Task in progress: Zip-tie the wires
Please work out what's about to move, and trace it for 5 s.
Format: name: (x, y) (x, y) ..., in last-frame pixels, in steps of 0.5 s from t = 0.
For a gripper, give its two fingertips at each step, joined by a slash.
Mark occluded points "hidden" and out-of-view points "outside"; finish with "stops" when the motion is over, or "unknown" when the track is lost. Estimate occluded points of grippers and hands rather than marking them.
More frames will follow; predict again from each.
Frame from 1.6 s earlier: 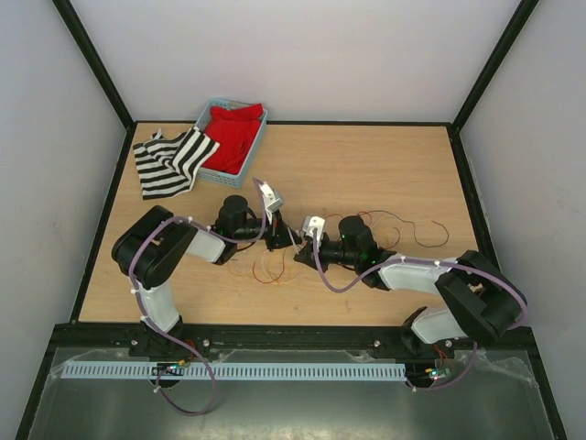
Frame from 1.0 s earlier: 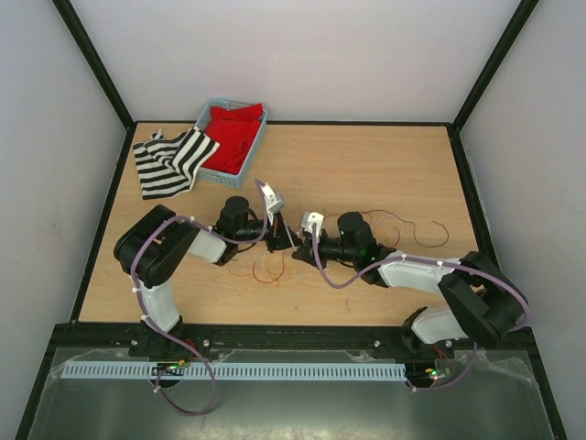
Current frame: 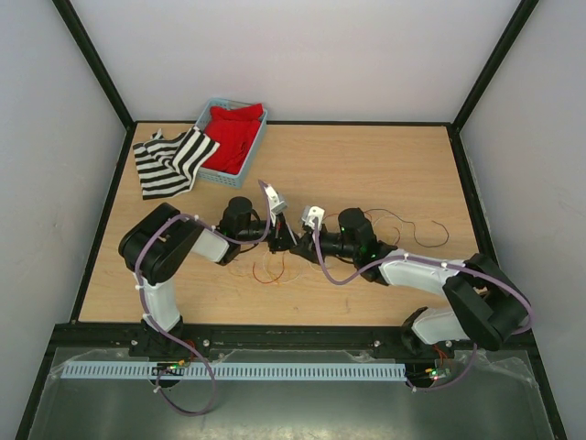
white zip tie: (292, 236) (296, 240) (299, 244) stops
robot's left gripper: (305, 243)/(305, 244) (305, 244)/(305, 244) (306, 237)/(306, 238) (301, 235)/(301, 235) stops
robot's right gripper: (290, 250)/(291, 248) (288, 245)/(288, 244) (293, 254)/(293, 254) (297, 262)/(297, 262) stops

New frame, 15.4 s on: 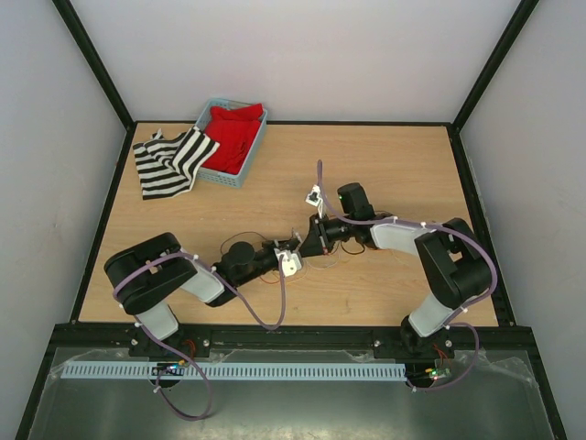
robot's right gripper: (297, 255)/(297, 255) (298, 256)/(298, 255) (299, 257)/(300, 256) (300, 256)/(302, 253) (303, 254)/(308, 247) (301, 240)/(307, 232) (299, 238)/(305, 232) (298, 238)/(301, 234) (299, 238)/(300, 238) (297, 230)/(297, 230) (295, 222)/(295, 222)

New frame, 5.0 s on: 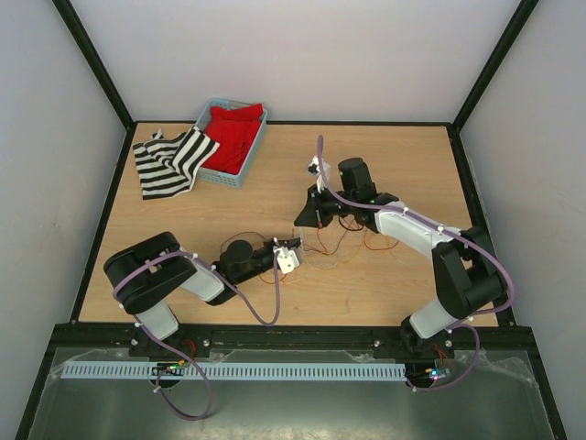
bundle of thin coloured wires: (330, 246) (330, 243) (331, 244) (331, 246) (332, 248) (332, 252) (332, 253) (331, 255) (331, 256) stops
robot's left gripper: (304, 240)/(304, 241) (304, 246)/(304, 246) (280, 223)/(285, 230) (286, 230)/(293, 248) (293, 226)/(299, 243) (306, 233)/(309, 247) (310, 239)/(311, 241) (307, 238)/(307, 238) (309, 241)/(309, 242) (300, 249)/(300, 249) (278, 224)/(292, 244)
robot's right gripper: (295, 222)/(295, 222) (293, 212)/(293, 212) (296, 222)/(296, 222) (297, 235)/(297, 235) (299, 238)/(299, 238) (299, 237)/(299, 237) (298, 236)/(298, 236) (295, 219)/(295, 219) (294, 211)/(294, 211) (292, 204)/(292, 204) (296, 219)/(296, 219)

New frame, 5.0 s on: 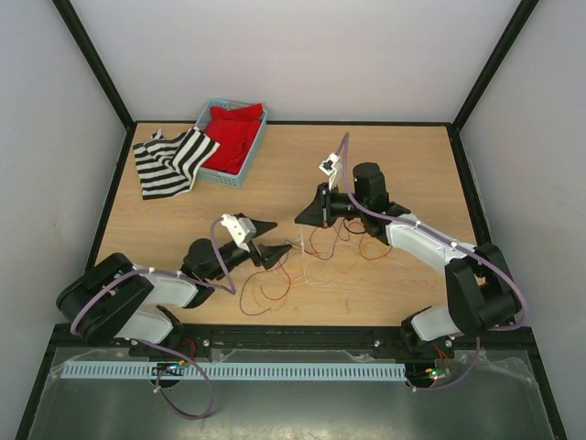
white zip tie: (302, 240) (303, 240) (302, 237) (301, 233) (299, 225) (298, 218) (298, 213) (291, 212) (286, 190) stops
bundle of thin coloured wires: (327, 257) (327, 257) (327, 257) (327, 257) (327, 257) (327, 257) (327, 257) (325, 257) (323, 248) stops
robot's left gripper: (278, 224)/(292, 244) (302, 222)/(309, 240) (307, 235)/(308, 238) (307, 234)/(307, 235) (306, 236)/(307, 237) (305, 237)/(305, 238) (305, 237)/(305, 238) (300, 243)/(300, 243) (297, 222)/(297, 222) (296, 221)/(296, 221) (295, 226)/(295, 227)
robot's right gripper: (296, 219)/(296, 219) (296, 219)/(296, 219) (296, 217)/(296, 217) (295, 212)/(295, 212) (293, 202)/(293, 202) (291, 188)/(291, 188) (292, 179)/(292, 179) (296, 176)/(303, 170) (322, 203)/(336, 192) (319, 209)/(329, 194) (307, 232)/(312, 214)

